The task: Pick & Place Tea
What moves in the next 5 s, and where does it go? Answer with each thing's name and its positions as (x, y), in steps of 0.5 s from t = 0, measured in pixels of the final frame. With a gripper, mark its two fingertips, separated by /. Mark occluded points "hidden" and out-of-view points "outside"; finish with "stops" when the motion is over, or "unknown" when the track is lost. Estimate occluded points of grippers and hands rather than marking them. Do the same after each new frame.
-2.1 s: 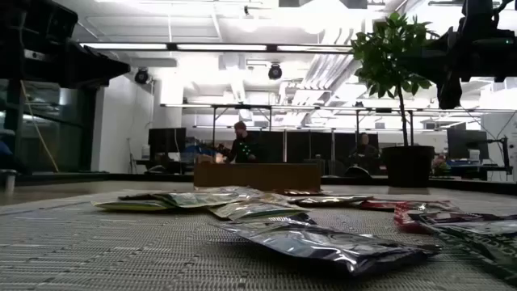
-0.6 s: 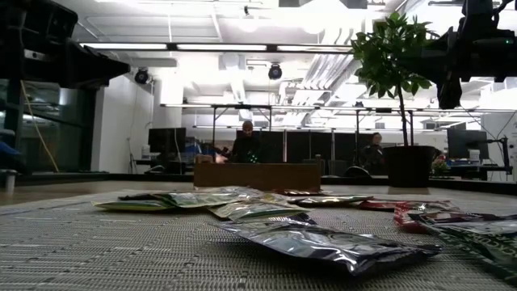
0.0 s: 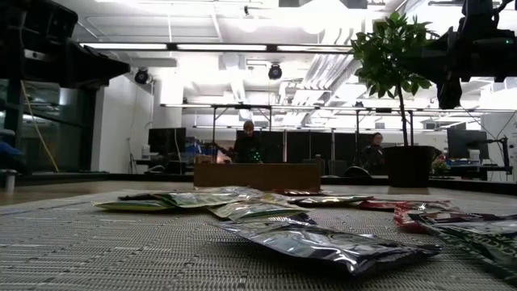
robot's left gripper: (128, 71)/(128, 71) (132, 73)/(132, 73) (139, 78)/(139, 78) (138, 83)/(139, 81) (139, 83)/(139, 80) (140, 123)/(140, 120) (159, 103)/(156, 98) (138, 162)/(130, 158) (141, 163)/(132, 159) (143, 164)/(136, 159) (139, 171)/(134, 166)
robot's right gripper: (399, 56)/(398, 61) (399, 56)/(398, 61) (399, 56)/(398, 61) (399, 58)/(398, 63) (399, 56)/(398, 61) (366, 57)/(367, 61) (336, 105)/(337, 108) (319, 85)/(320, 90) (261, 98)/(262, 103) (212, 110)/(213, 112) (209, 106)/(209, 107)

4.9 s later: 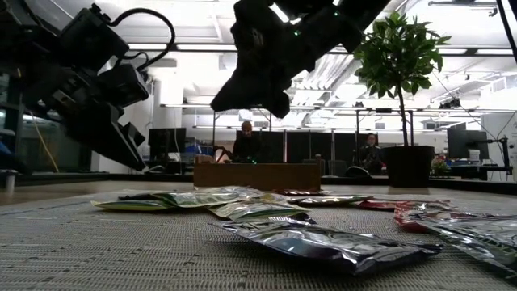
dark foil tea packet: (152, 196) (152, 196) (152, 196) (152, 196) (153, 196) (157, 194) (157, 194) (158, 188) (157, 189) (155, 191) (153, 192)
dark foil tea packet: (233, 193) (233, 193) (233, 193) (233, 193) (236, 192) (245, 188) stops
robot's left gripper: (141, 169)/(135, 165) (137, 173)/(132, 168) (137, 174)/(132, 169) (128, 181)/(123, 176) (129, 180)/(124, 176) (130, 180)/(127, 174) (117, 192)/(120, 183) (122, 192)/(126, 182) (120, 192)/(123, 182) (122, 193)/(125, 182) (121, 195)/(128, 162)
robot's right gripper: (209, 107)/(210, 107) (191, 142)/(191, 142) (160, 155)/(160, 155) (176, 175)/(176, 175) (184, 182)/(184, 182) (186, 202)/(186, 202) (186, 204)/(186, 204) stops

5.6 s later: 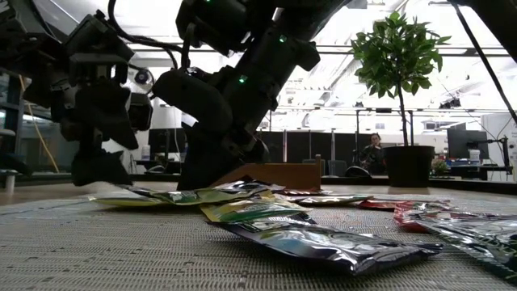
dark foil tea packet: (150, 193) (148, 193) (141, 192) (140, 189) (144, 184) (153, 174) (163, 165) (204, 126) (222, 97) (224, 113) (225, 135)
dark foil tea packet: (243, 188) (242, 188) (233, 190) (229, 192) stops
robot's left gripper: (126, 189)/(134, 153) (121, 195)/(133, 160) (117, 196)/(128, 160) (122, 193)/(131, 169) (121, 186)/(121, 185) (122, 184)/(122, 184) (144, 161)/(144, 161) (192, 123)/(192, 123) (214, 94)/(214, 94) (217, 112)/(217, 112) (218, 134)/(218, 134)
robot's right gripper: (181, 204)/(181, 204) (177, 202)/(177, 202) (170, 193)/(170, 193) (167, 190)/(167, 190) (166, 187)/(166, 187) (185, 96)/(185, 96) (263, 38)/(264, 39) (287, 35)/(287, 35) (295, 50)/(295, 51) stops

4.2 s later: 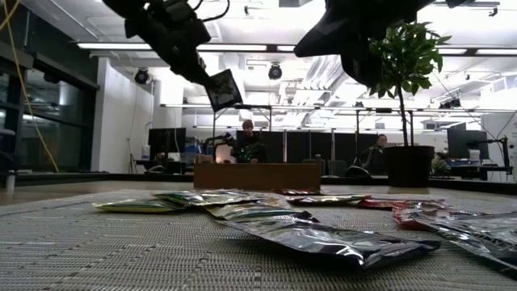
dark foil tea packet: (224, 90) (225, 128) (225, 140) (225, 142) (224, 146) (224, 149) (224, 160) (225, 165) stops
robot's left gripper: (214, 88)/(214, 88) (218, 124)/(218, 124) (218, 136)/(218, 136) (220, 136)/(220, 136) (217, 141)/(217, 141) (217, 141)/(217, 141) (217, 142)/(213, 143) (217, 112)/(215, 113) (211, 100)/(210, 100) (198, 120)/(197, 119) (210, 114)/(209, 113)
robot's right gripper: (294, 51)/(295, 51) (294, 52)/(294, 53) (294, 53)/(294, 53) (294, 52)/(294, 53) (294, 52)/(294, 52) (294, 52)/(294, 53) (294, 51)/(294, 53) (312, 65)/(313, 67) (322, 67)/(322, 67) (273, 127)/(273, 127) (268, 165)/(268, 165)

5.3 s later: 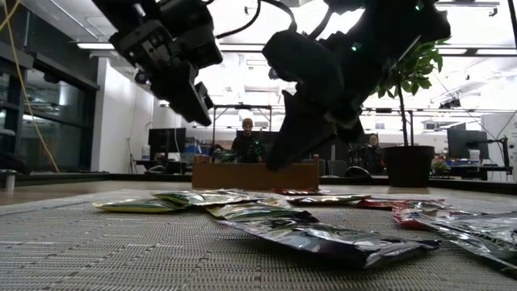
robot's left gripper: (208, 126)/(206, 123) (203, 142)/(197, 133) (208, 144)/(202, 136) (201, 157)/(198, 147) (200, 168)/(201, 153) (191, 182)/(196, 166) (201, 187)/(207, 171) (204, 184)/(210, 167) (207, 187)/(213, 169) (208, 188)/(213, 172) (209, 190)/(215, 175)
robot's right gripper: (267, 168)/(267, 168) (260, 181)/(260, 181) (258, 199)/(258, 199) (266, 209)/(266, 209) (266, 209)/(266, 209) (264, 207)/(264, 207) (261, 206)/(261, 206) (260, 204)/(260, 204) (254, 200)/(254, 200) (260, 204)/(260, 204) (265, 204)/(265, 204)

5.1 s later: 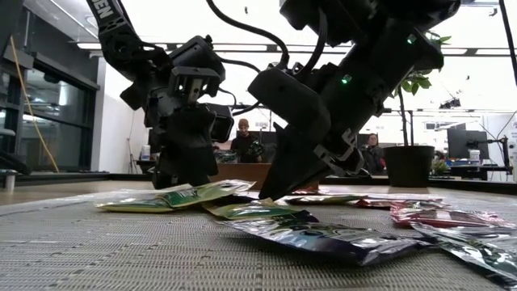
dark foil tea packet: (226, 198) (223, 196) (221, 196) (220, 196) (217, 194) (219, 186) (216, 177) (221, 181) (234, 192) (239, 196) (239, 196)
robot's left gripper: (209, 190)/(214, 175) (196, 195)/(201, 179) (196, 195)/(201, 179) (196, 195)/(201, 180) (197, 191)/(197, 190) (205, 175)/(205, 175) (213, 158)/(213, 158) (219, 123)/(219, 123) (216, 96)/(216, 96) (209, 107)/(209, 107) (188, 145)/(188, 145)
robot's right gripper: (264, 203)/(264, 203) (255, 196)/(255, 196) (244, 187)/(244, 187) (243, 187)/(243, 187) (243, 187)/(243, 187) (243, 189)/(243, 189) (236, 128)/(236, 128) (292, 72)/(292, 72) (307, 80)/(307, 80) (288, 76)/(288, 76) (244, 149)/(244, 149)

